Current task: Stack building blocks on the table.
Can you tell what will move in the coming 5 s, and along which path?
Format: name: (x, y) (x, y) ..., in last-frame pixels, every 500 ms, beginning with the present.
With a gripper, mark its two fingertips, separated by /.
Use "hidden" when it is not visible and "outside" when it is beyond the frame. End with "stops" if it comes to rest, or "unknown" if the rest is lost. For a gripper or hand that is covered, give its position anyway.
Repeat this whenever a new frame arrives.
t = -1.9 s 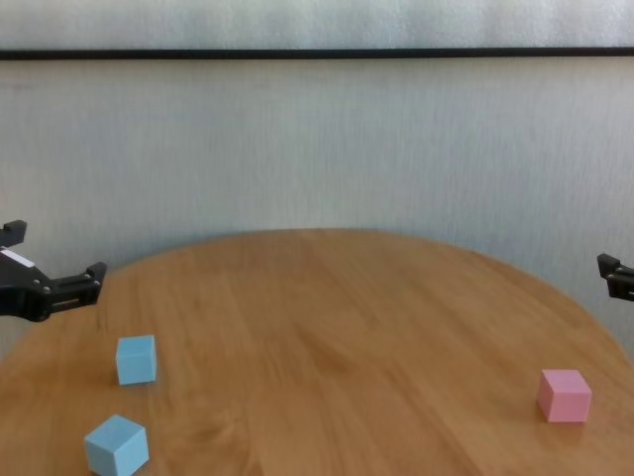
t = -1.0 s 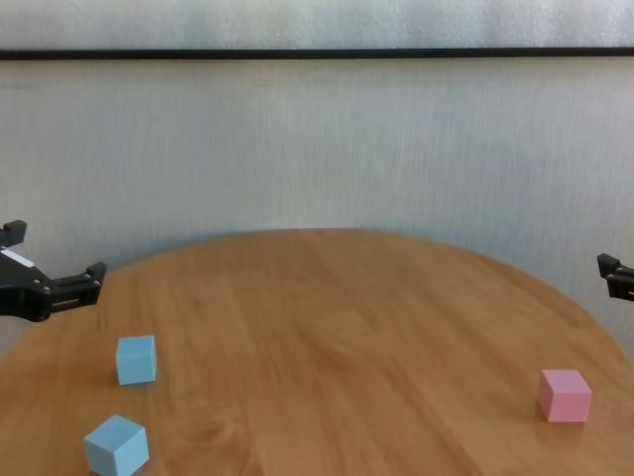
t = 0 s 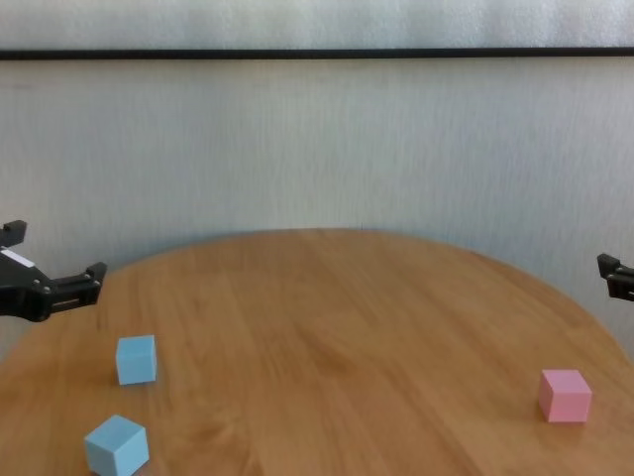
robot's left gripper: (21, 218)/(97, 258) (21, 218)/(97, 258) (21, 218)/(97, 258) (21, 226)/(95, 264) (20, 261)/(91, 293) (32, 295)/(99, 320) (37, 299)/(105, 331) (41, 306)/(114, 338) (50, 325)/(128, 352) (63, 346)/(138, 382) (72, 368)/(144, 407)

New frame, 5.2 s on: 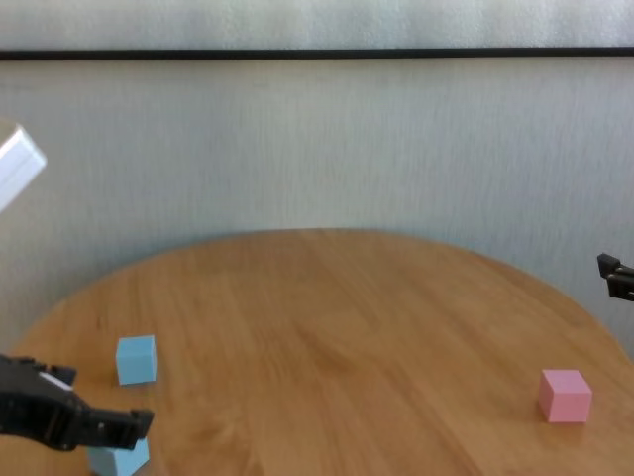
light blue cube: (117, 446) (117, 446) (117, 446) (117, 446) (117, 445) (115, 444) (114, 443) (108, 441) (108, 432) (119, 416) (142, 398)
robot's left gripper: (71, 373)/(142, 413) (75, 378)/(143, 420) (77, 386)/(145, 424) (74, 397)/(143, 434) (70, 405)/(138, 442) (66, 406)/(133, 444) (67, 407)/(132, 443) (75, 410)/(125, 439) (83, 414)/(115, 432) (89, 403)/(117, 418) (142, 367)/(167, 383)

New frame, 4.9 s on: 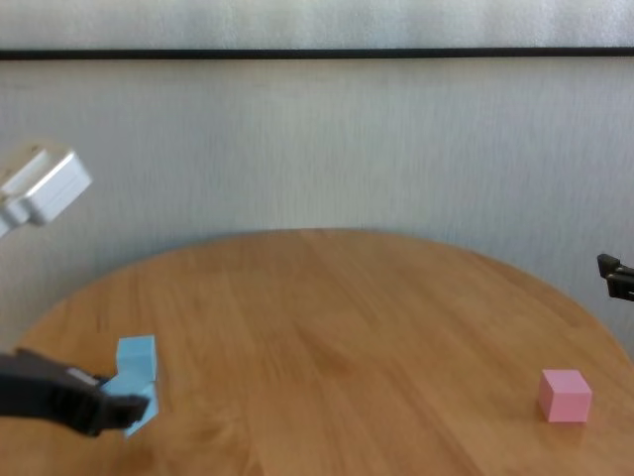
light blue cube: (128, 403) (198, 381) (257, 365) (273, 373) (289, 380) (294, 382) (298, 396) stops
robot's left gripper: (127, 375)/(153, 391) (205, 344)/(228, 360) (253, 343)/(275, 361) (279, 347)/(301, 365) (288, 355)/(310, 373) (287, 358)/(309, 378) (283, 353)/(313, 381) (257, 310)/(306, 345) (128, 193)/(199, 214) outside/(73, 174) outside/(67, 177)
robot's right gripper: (596, 260)/outside (596, 260)/outside (596, 260)/outside (596, 260)/outside (596, 260)/outside (596, 260)/outside (596, 260)/outside (596, 260)/outside (596, 260)/outside (595, 260)/outside (574, 262)/outside

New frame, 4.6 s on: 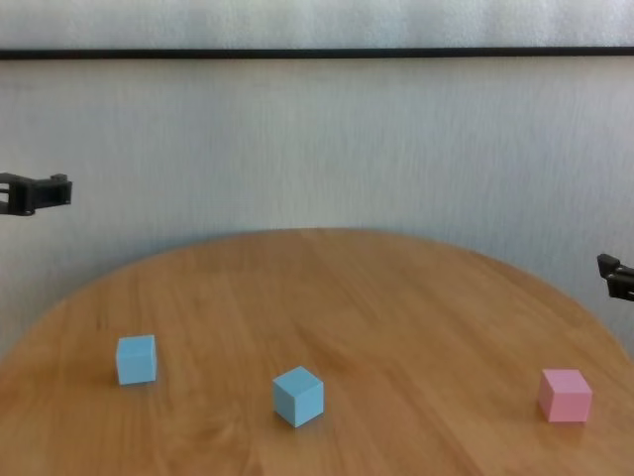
robot's left gripper: outside/(65, 175) outside/(69, 177) outside/(74, 178) stops
robot's right gripper: (593, 260)/outside (567, 265)/outside (532, 297)/(614, 284) (532, 332)/(617, 326) (526, 360)/(612, 359) (523, 377)/(611, 379) (524, 383)/(612, 385) (522, 384)/(610, 386) (526, 384)/(605, 386) (538, 385)/(592, 385) (548, 385)/(583, 385)

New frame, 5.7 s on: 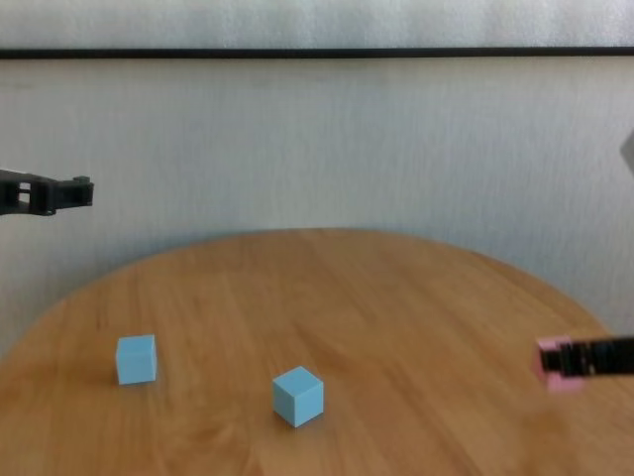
pink cube: (561, 364) (474, 311) (403, 314) (350, 331) (321, 347) (309, 354) (303, 357) (300, 360) (297, 364) stops
robot's right gripper: (523, 336)/(552, 333) (453, 299)/(476, 290) (387, 310)/(408, 299) (326, 325)/(349, 313) (303, 345)/(327, 332) (295, 352)/(320, 340) (289, 353)/(314, 341) (284, 356)/(308, 344) (282, 361)/(306, 349) stops

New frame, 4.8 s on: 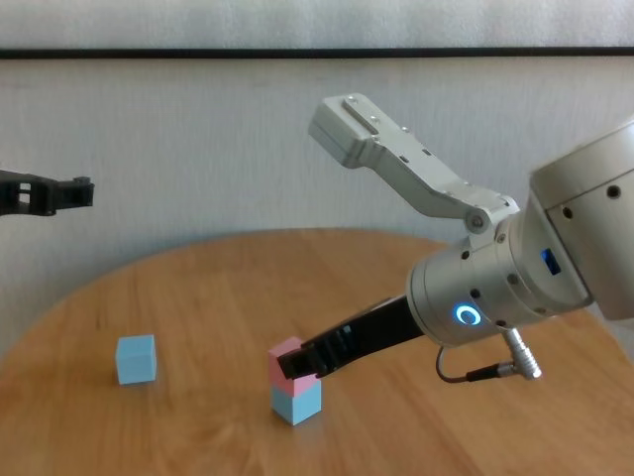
robot's left gripper: outside/(77, 178) outside/(77, 178) outside/(77, 178) outside/(77, 178) outside/(77, 178) outside/(80, 180) (6, 179)/(93, 193) (52, 225)/(139, 228) (59, 272)/(147, 277) (66, 305)/(151, 309) (70, 321)/(155, 319)
robot's right gripper: (279, 363)/(303, 351) (277, 362)/(303, 349) (268, 366)/(310, 346) (263, 336)/(326, 310) (325, 253)/(396, 226) (385, 201)/(459, 171) (389, 198)/(464, 167) (387, 200)/(461, 169) stops

